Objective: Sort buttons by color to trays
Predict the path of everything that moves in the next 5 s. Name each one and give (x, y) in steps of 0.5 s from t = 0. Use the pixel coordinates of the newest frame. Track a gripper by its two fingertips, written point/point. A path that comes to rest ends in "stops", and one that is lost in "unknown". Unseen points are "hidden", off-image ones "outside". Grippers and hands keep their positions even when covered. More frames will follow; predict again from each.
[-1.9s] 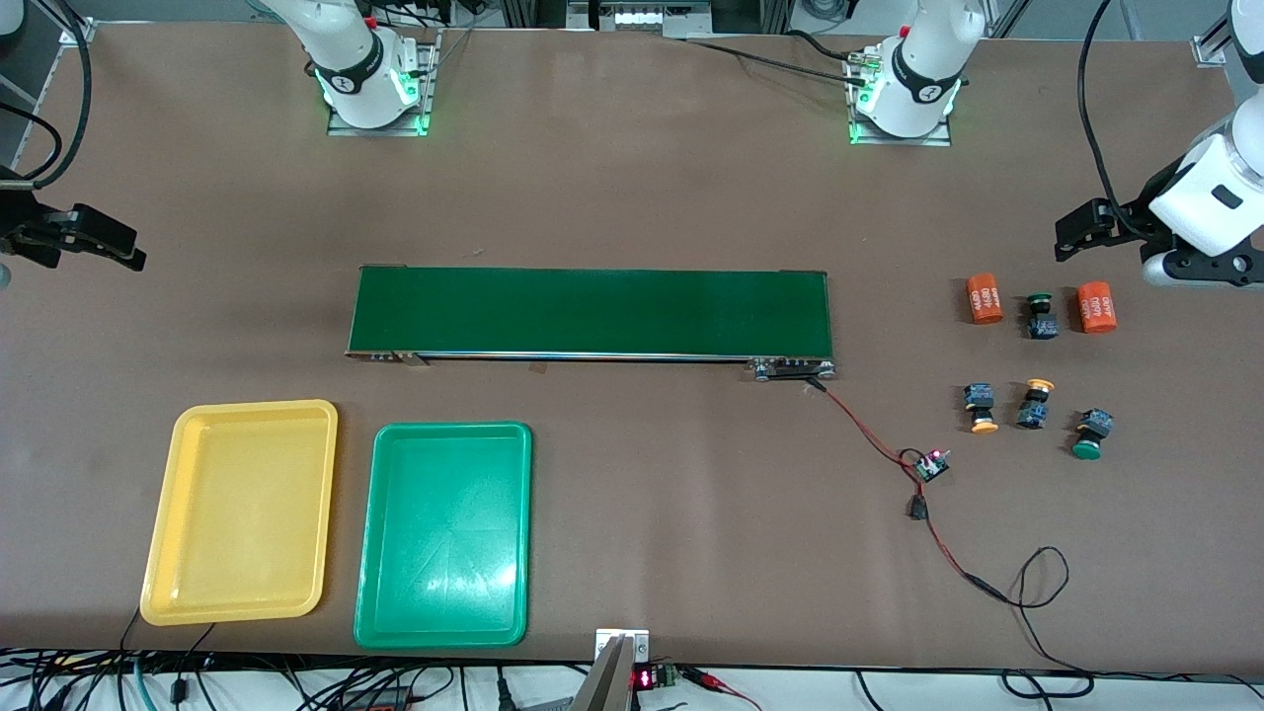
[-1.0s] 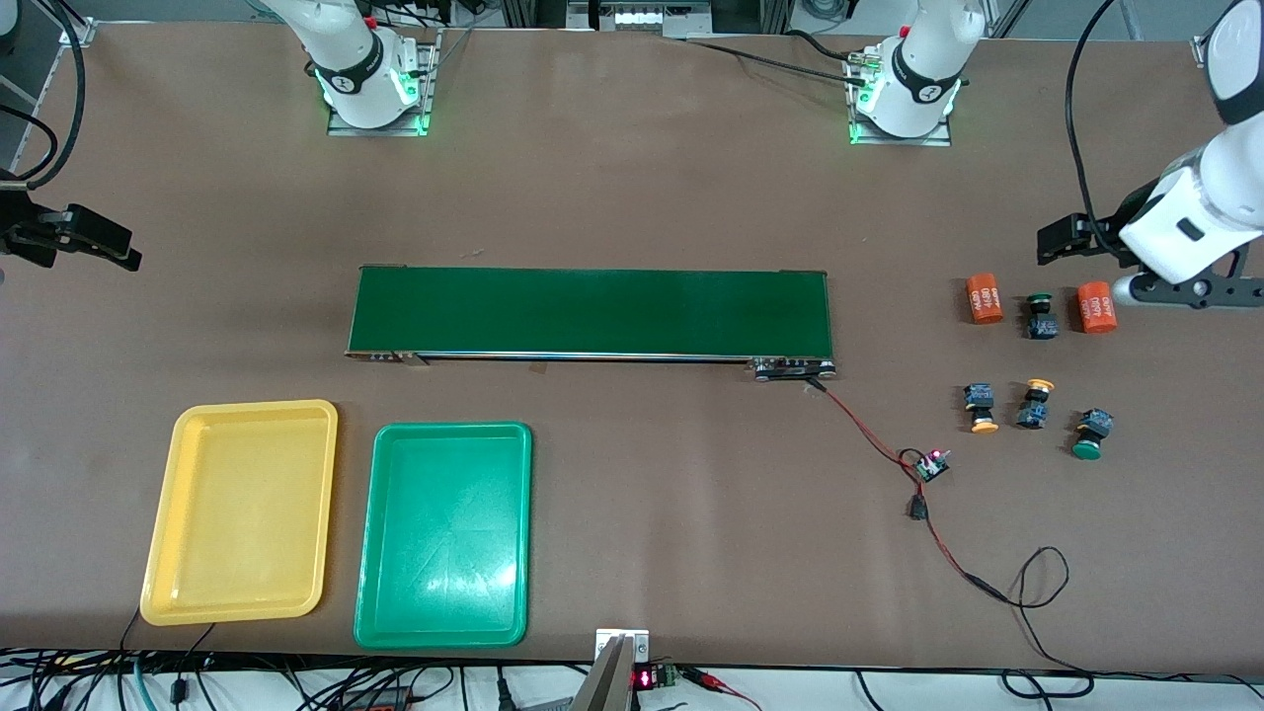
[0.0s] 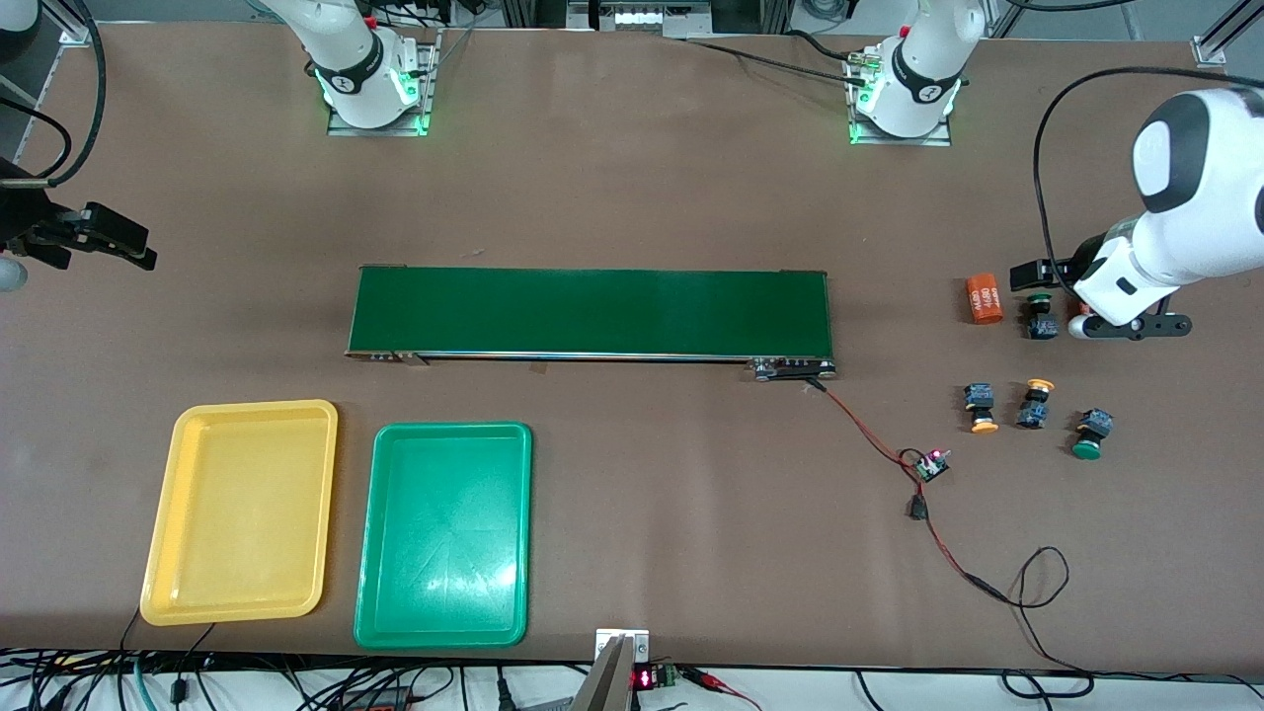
orange cylinder: (984, 298) (984, 298) (984, 298) (978, 297) (946, 287) (881, 290) (786, 304) (774, 309) (768, 304) (754, 298) (741, 299)
robot's left gripper: (1014, 285)/(1075, 284) (999, 301)/(1052, 301) (962, 310)/(1011, 311) (966, 308)/(991, 308) (955, 299)/(983, 305) (847, 285)/(871, 306) (759, 293)/(768, 320) (761, 293)/(765, 320) (763, 288)/(769, 328) (799, 260)/(824, 313) (886, 317)/(947, 339)
robot's right gripper: (70, 262)/(150, 263) (85, 269)/(164, 270) (110, 279)/(188, 278) (141, 301)/(218, 297) (94, 288)/(176, 286) (82, 290)/(165, 289) (84, 291)/(166, 290) (84, 292)/(166, 291) (81, 296)/(164, 295) (67, 303)/(149, 305) (67, 303)/(149, 304)

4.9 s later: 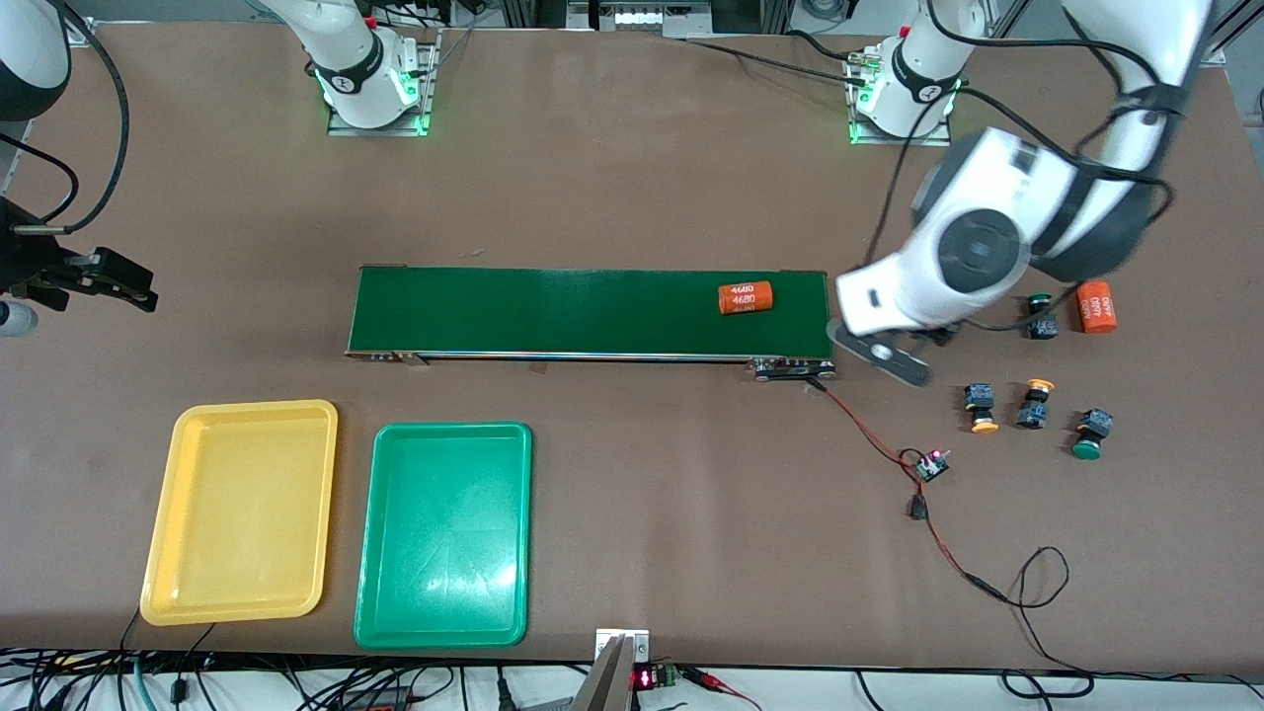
orange cylinder: (745, 298) (733, 300) (719, 302) (705, 302) (692, 302) (678, 302) (665, 302) (651, 302) (637, 302) (624, 302) (612, 302)
yellow push button: (980, 407) (980, 407) (980, 407) (980, 407) (977, 407) (938, 383) hidden hidden hidden hidden hidden
robot's left gripper: (857, 300)/(913, 331) (953, 352)/(1015, 362) (966, 391)/(1020, 396) (959, 394)/(1004, 397) (963, 396)/(985, 397) (917, 363)/(941, 366) (794, 300)/(818, 305) (722, 280)/(745, 283) (731, 291)/(754, 294) (727, 292)/(781, 295) (822, 323)/(882, 315)

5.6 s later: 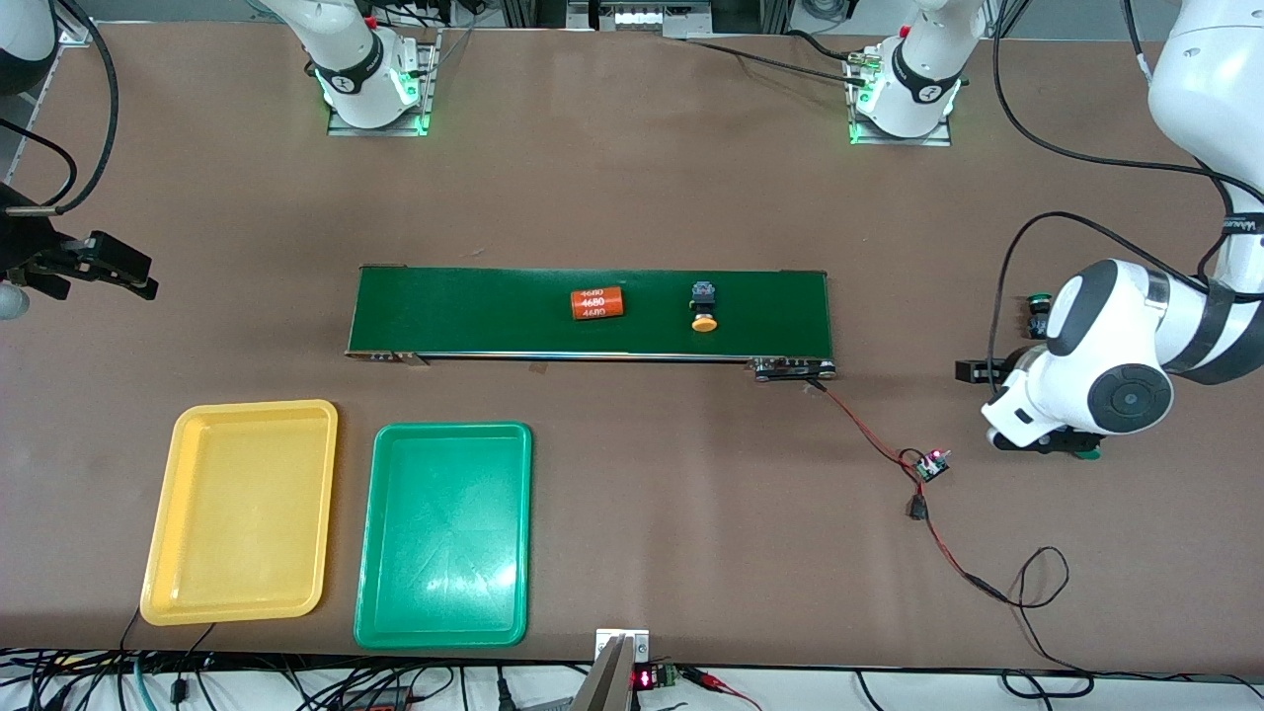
orange cylinder: (596, 302) (585, 302) (573, 302) (561, 302) (549, 302) (537, 302) (524, 302) (512, 302) (499, 302) (486, 302) (476, 302)
yellow push button: (703, 306) (691, 306) (679, 306) (668, 306) (657, 306) (643, 306) (631, 306) (619, 306) (607, 306) (595, 306) (585, 306)
yellow push button: hidden hidden hidden (1028, 400) (987, 379) (920, 352) (826, 325) (755, 304) (747, 304) (736, 304) (725, 304)
robot's left gripper: (969, 366)/(1031, 366) (1001, 385)/(1061, 395) (1009, 401)/(1065, 414) (1019, 404)/(1049, 412) (1003, 397)/(1022, 404) (905, 354)/(924, 359) (775, 316)/(794, 319) (749, 308)/(769, 310) (733, 314)/(781, 317) (846, 335)/(904, 325) (1016, 348)/(1077, 340)
robot's right gripper: (69, 292)/(150, 293) (72, 293)/(152, 294) (71, 296)/(151, 298) (71, 299)/(151, 300) (73, 300)/(153, 302) (89, 307)/(167, 308) (136, 311)/(213, 306) (250, 324)/(320, 310) (367, 324)/(432, 315) (480, 323)/(539, 319) (535, 315)/(591, 314)

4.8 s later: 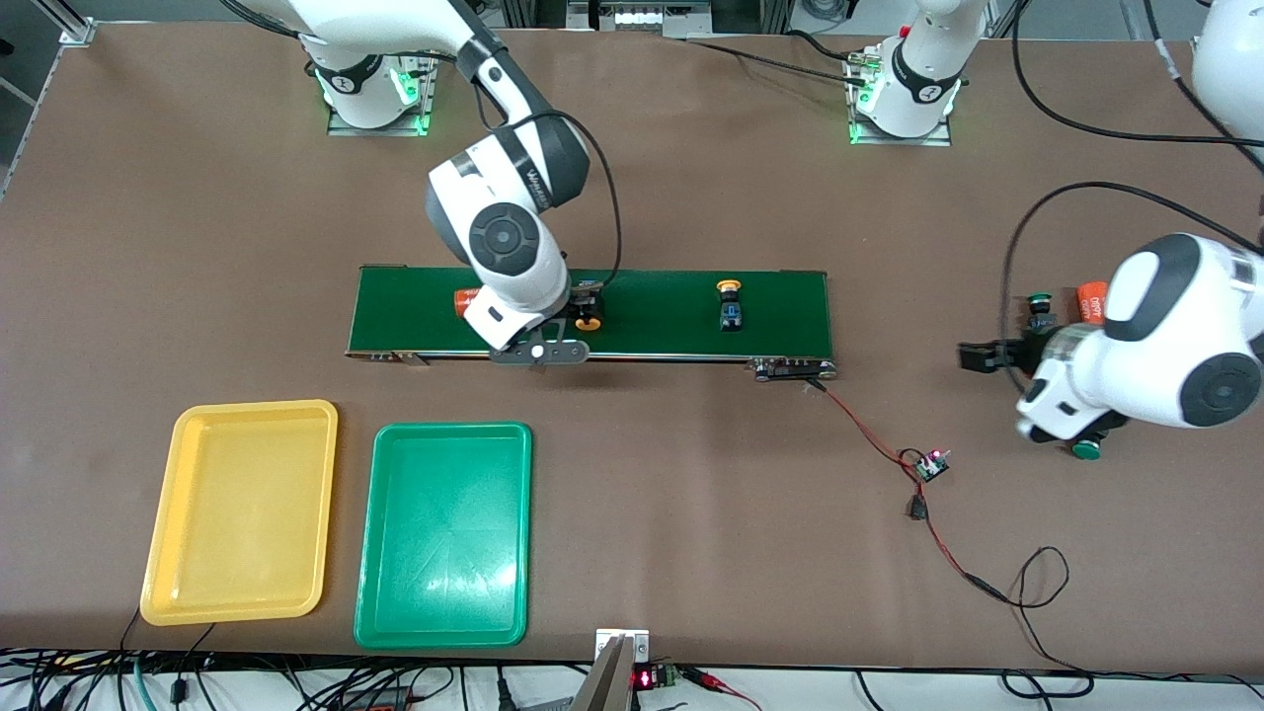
orange cylinder: (480, 302) (469, 301) (458, 300) (446, 300) (433, 300) (422, 300) (411, 300) (398, 299) (386, 298) (373, 298) (363, 298)
orange cylinder: (1096, 306) (1096, 306) (1096, 306) (1096, 308) (1096, 310) (1033, 322) (980, 332) hidden hidden hidden (764, 309)
yellow push button: (589, 306) (580, 306) (571, 306) hidden hidden hidden (249, 414) (264, 434) (279, 453) stops
yellow push button: (729, 304) (718, 304) (707, 304) (696, 304) (684, 304) (672, 303) (659, 302) (646, 302) (633, 302) (620, 302) (607, 302)
robot's left gripper: (960, 348)/(1019, 336) (1064, 341)/(1125, 332) (1100, 314)/(1152, 301) (1078, 308)/(1127, 305) (1084, 304)/(1111, 305) (1076, 320)/(1106, 324) (929, 315)/(959, 318) (800, 300)/(829, 306) (792, 300)/(813, 321) (766, 281)/(775, 308) (776, 283)/(783, 315)
robot's right gripper: (524, 320)/(581, 319) (534, 311)/(588, 311) (542, 309)/(587, 309) (552, 311)/(575, 312) (494, 333)/(521, 335) (337, 393)/(365, 392) (227, 421)/(255, 417) (230, 465)/(257, 458) (263, 468)/(287, 460) (251, 454)/(304, 436) (311, 417)/(368, 408)

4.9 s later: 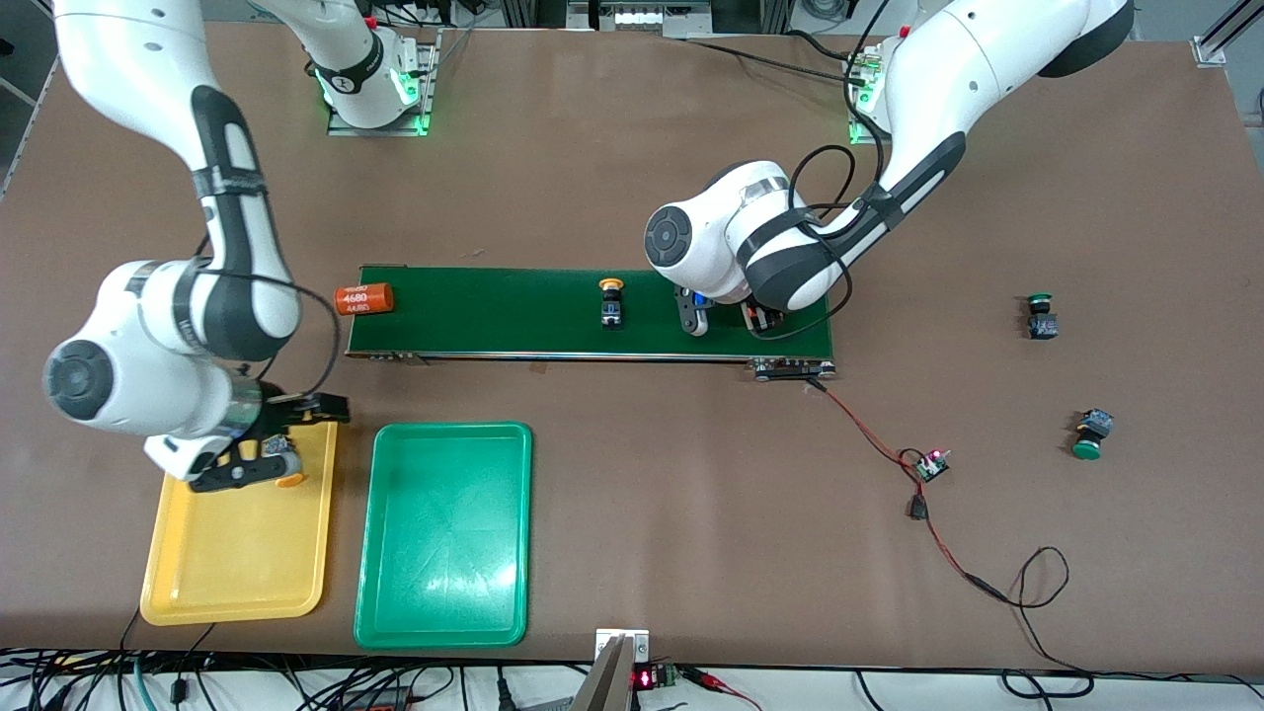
orange cylinder: (363, 298) hidden (310, 344) stops
orange cylinder: (766, 310) (760, 305) (749, 303) (737, 302) (723, 302) (712, 302) (700, 302) (688, 302) (675, 302) (664, 302) (652, 302)
yellow push button: (610, 302) (599, 302) (586, 302) (573, 302) hidden hidden hidden (447, 351) (328, 392) (249, 420) (197, 442)
green push button: (1090, 434) (1090, 434) (1090, 434) (1090, 434) (1090, 434) (1090, 434) (1090, 434) (1090, 434) (1056, 424) (993, 403) (902, 377)
robot's left gripper: (775, 285)/(781, 312) (768, 270)/(780, 321) (851, 295)/(886, 345) (936, 332)/(995, 368) (1028, 357)/(1091, 367) (1094, 400)/(1158, 411) (1085, 401)/(1140, 425) (1077, 418)/(1128, 442) (1087, 422)/(1109, 433) (1051, 393)/(1072, 406) (887, 357)/(909, 367)
robot's right gripper: (284, 429)/(340, 417) (369, 393)/(425, 392) (442, 362)/(498, 368) (502, 322)/(557, 331) (526, 310)/(579, 321) (534, 318)/(564, 324) (538, 322)/(556, 326) (430, 377)/(450, 380) (315, 414)/(334, 411) (241, 440)/(260, 431) (204, 468)/(222, 456)

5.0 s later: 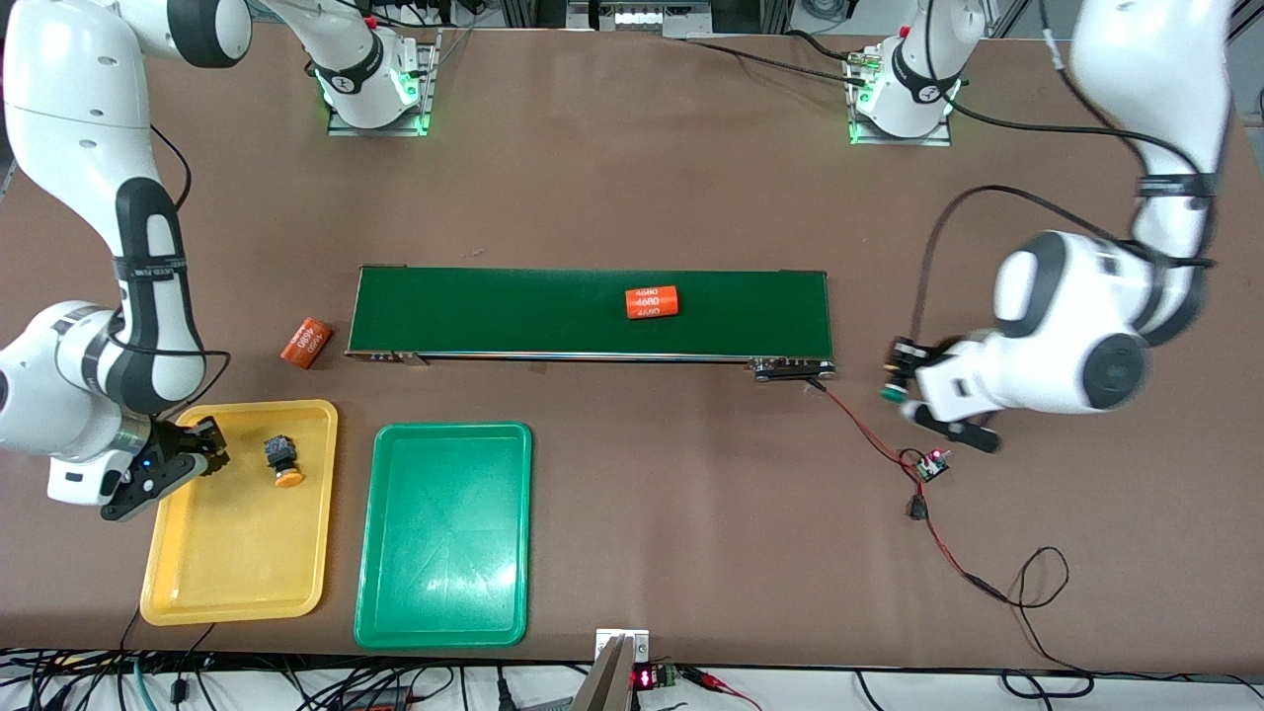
orange cylinder: (652, 302) (638, 302) (625, 302) (614, 302) (601, 302) (590, 302) (578, 301) (566, 300) (554, 300) (542, 300) (529, 300)
yellow push button: (197, 442) (229, 462) stops
green push button: (901, 377) (776, 317) (752, 310) (752, 310) (743, 310) (732, 310) (720, 310) (709, 310) (697, 310) (684, 310) (671, 310)
green push button: hidden (1041, 316) (1041, 316) (1041, 316) (1041, 316) hidden (1041, 316) (1041, 316) (1001, 315) (943, 312) (884, 310)
robot's left gripper: (886, 357)/(908, 366) (770, 308)/(793, 313) (749, 286)/(771, 287) (742, 299)/(781, 299) (810, 313)/(867, 304) (957, 337)/(1014, 324) (1026, 316)/(1084, 320) (1025, 314)/(1075, 323) (1029, 314)/(1052, 318) (1010, 312)/(1033, 318) (880, 310)/(902, 313)
robot's right gripper: (204, 468)/(222, 457) (231, 485)/(252, 468) (207, 480)/(253, 443) (192, 448)/(243, 414) (250, 399)/(307, 376) (314, 348)/(376, 355) (287, 341)/(355, 355) (293, 332)/(364, 343) (319, 329)/(389, 335) (345, 325)/(415, 328) (374, 319)/(442, 321)

